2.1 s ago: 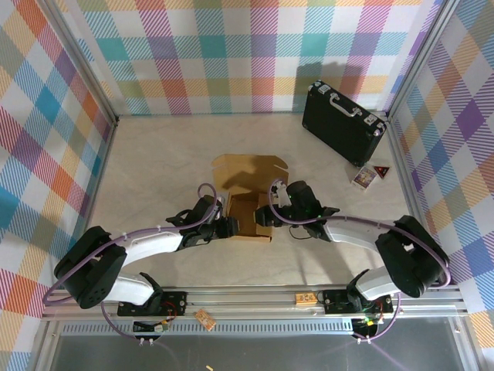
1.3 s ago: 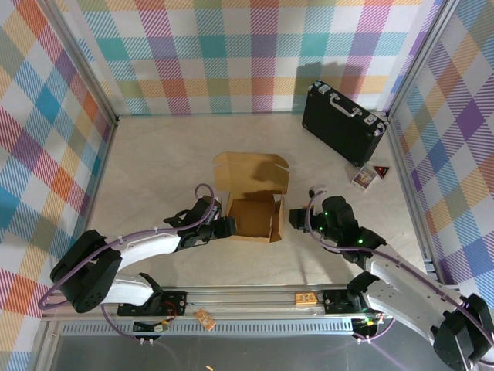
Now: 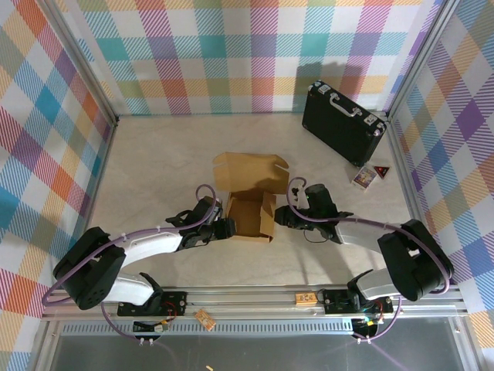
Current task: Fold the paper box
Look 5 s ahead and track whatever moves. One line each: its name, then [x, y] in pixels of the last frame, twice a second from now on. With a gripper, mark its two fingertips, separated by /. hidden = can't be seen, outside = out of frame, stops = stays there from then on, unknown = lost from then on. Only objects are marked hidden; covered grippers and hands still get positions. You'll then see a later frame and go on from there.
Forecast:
robot's left gripper: [221, 229]/[233, 227] [223, 230]/[234, 229] [224, 231]/[235, 230] [226, 231]/[237, 230] [231, 231]/[242, 230] [223, 228]/[236, 228] [210, 229]/[224, 229] [208, 231]/[222, 232] [206, 231]/[223, 231] [193, 220]/[219, 221] [186, 210]/[212, 211]
robot's right gripper: [273, 216]/[280, 218] [266, 215]/[273, 216] [265, 217]/[273, 218] [269, 219]/[279, 218] [275, 216]/[280, 216] [280, 215]/[283, 214] [272, 212]/[283, 209] [278, 211]/[285, 209] [275, 210]/[284, 208] [282, 208]/[299, 202] [306, 190]/[328, 185]

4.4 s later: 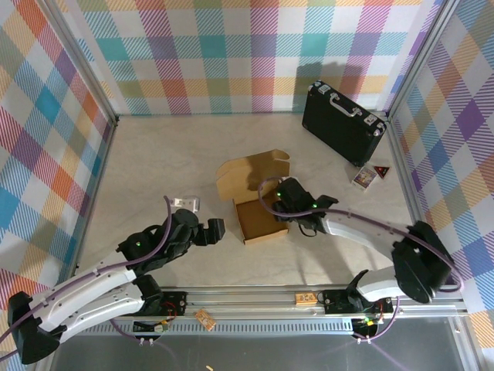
brown cardboard box: [256, 196] [256, 196] [256, 196] [256, 196] [257, 196] [259, 198] [261, 200] [262, 200] [261, 208] stops
robot's left gripper: [194, 222]/[220, 222] [188, 213]/[213, 215] [186, 200]/[210, 198] [206, 188]/[224, 187] [220, 184]/[232, 184] [231, 190]/[241, 190] [235, 192]/[247, 191] [238, 197]/[249, 194] [238, 203]/[250, 201] [234, 214]/[246, 213] [217, 219]/[230, 219]
robot's right gripper: [278, 209]/[294, 205] [301, 195]/[323, 188] [293, 188]/[312, 182] [281, 175]/[294, 169] [277, 175]/[285, 170] [271, 181]/[278, 177] [267, 183]/[276, 179] [269, 194]/[277, 190] [272, 200]/[281, 196] [277, 214]/[287, 209] [281, 221]/[293, 215]

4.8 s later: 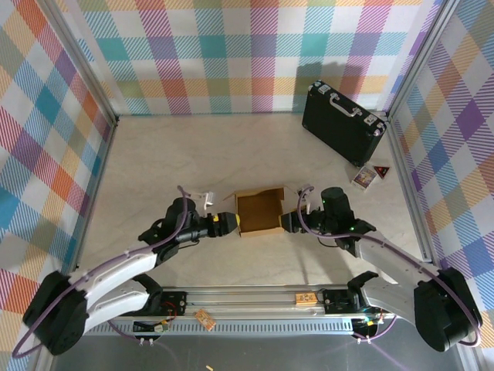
robot's left gripper: [226, 220]/[239, 219] [205, 208]/[222, 205] [211, 175]/[230, 167] [226, 200]/[240, 194] [230, 226]/[243, 222] [230, 225]/[244, 222] [214, 226]/[232, 223] [222, 237]/[241, 237] [225, 240]/[242, 239] [229, 242]/[245, 241] [236, 243]/[250, 242]
robot's right gripper: [279, 218]/[290, 213] [287, 216]/[301, 209] [277, 167]/[296, 165] [279, 195]/[294, 194] [282, 214]/[296, 214] [280, 219]/[293, 219] [285, 216]/[300, 215] [278, 234]/[291, 233] [275, 238]/[288, 237] [273, 240]/[286, 239] [270, 243]/[283, 242]

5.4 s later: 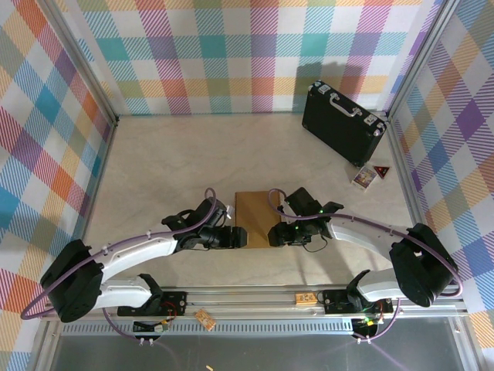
robot's left gripper: [229, 241]/[245, 241] [232, 244]/[248, 243] [236, 244]/[250, 242] [234, 243]/[247, 243] [234, 243]/[246, 242] [234, 242]/[245, 242] [233, 242]/[245, 242] [231, 243]/[244, 243] [225, 215]/[241, 216] [234, 178]/[248, 178] [228, 195]/[242, 195]
robot's right gripper: [270, 243]/[283, 242] [270, 244]/[283, 243] [270, 243]/[282, 243] [269, 244]/[281, 243] [270, 244]/[281, 243] [272, 243]/[283, 242] [274, 243]/[285, 240] [273, 241]/[283, 239] [273, 238]/[286, 234] [280, 242]/[292, 239] [282, 241]/[293, 238]

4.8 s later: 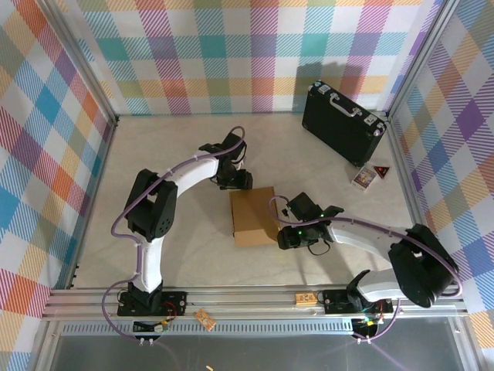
brown cardboard box: [254, 216] [249, 230] [248, 231] stops
robot's left gripper: [234, 188]/[247, 188] [211, 214]/[225, 214] [206, 229]/[220, 227] [215, 240]/[227, 238] [220, 243]/[231, 240] [221, 243]/[232, 241] [220, 243]/[232, 241] [220, 244]/[230, 242] [220, 246]/[230, 244] [221, 244]/[230, 242] [218, 242]/[230, 240]
robot's right gripper: [281, 243]/[293, 241] [282, 231]/[293, 229] [278, 223]/[291, 221] [279, 241]/[282, 241] [272, 248]/[274, 248] [268, 249]/[270, 249] [271, 249]/[275, 250] [274, 251]/[277, 251] [271, 258]/[274, 258] [267, 260]/[269, 260] [267, 259]/[270, 260]

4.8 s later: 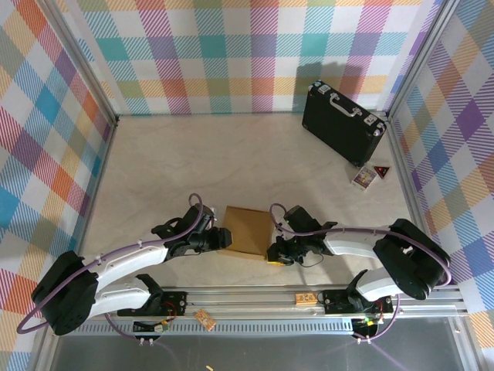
robot's left gripper: [221, 242]/[231, 240] [210, 241]/[226, 239] [214, 223]/[227, 219] [219, 223]/[230, 219] [220, 221]/[231, 217] [220, 219]/[231, 216] [222, 221]/[233, 218] [221, 220]/[233, 216] [215, 227]/[229, 224] [213, 247]/[226, 244] [220, 249]/[232, 246]
robot's right gripper: [266, 261]/[268, 262] [275, 237]/[279, 237] [276, 218]/[279, 219] [270, 213]/[272, 214] [271, 212]/[273, 213] [278, 209]/[281, 210] [266, 213]/[269, 213] [270, 212]/[272, 213] [281, 221]/[284, 222] [278, 247]/[281, 248] [272, 249]/[274, 249]

